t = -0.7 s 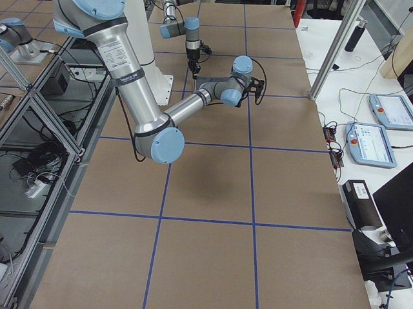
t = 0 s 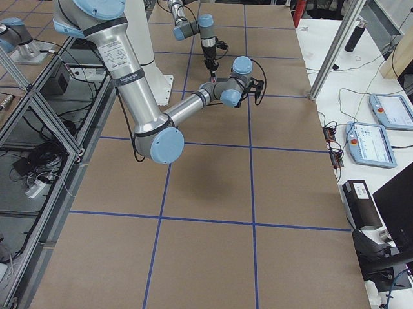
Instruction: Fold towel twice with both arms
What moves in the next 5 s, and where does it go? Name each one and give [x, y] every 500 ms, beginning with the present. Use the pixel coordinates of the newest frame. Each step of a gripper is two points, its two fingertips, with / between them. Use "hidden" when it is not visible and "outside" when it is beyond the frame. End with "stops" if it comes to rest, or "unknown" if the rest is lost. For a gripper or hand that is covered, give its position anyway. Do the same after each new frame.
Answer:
gray towel: [221, 86] [223, 85] [225, 85] [226, 84] [227, 84] [229, 84] stops
robot's left gripper: [212, 76]/[212, 76] [222, 76]/[222, 76] [224, 74]/[224, 74] [225, 74]/[225, 74] [228, 72]/[228, 72] [229, 72]/[229, 72] [234, 76]/[234, 76] [236, 74]/[237, 74] [237, 75]/[238, 75] [236, 73]/[244, 73] [235, 75]/[245, 75]

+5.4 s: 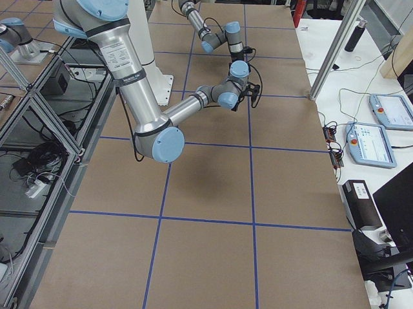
robot's left gripper: [236, 78]/[246, 79] [236, 78]/[246, 80] [241, 74]/[252, 75] [253, 52]/[263, 52] [258, 29]/[262, 32] [250, 9]/[250, 15] outside/[239, 1] outside/[234, 0] outside outside outside
robot's right gripper: [240, 95]/[235, 109] [240, 95]/[236, 109] [244, 95]/[239, 109] [255, 104]/[252, 118] [263, 124]/[264, 139] [259, 149]/[262, 166] [250, 174]/[253, 195] [241, 188]/[244, 210] [234, 195]/[234, 218] [231, 190]/[230, 213] [226, 190]/[225, 214]

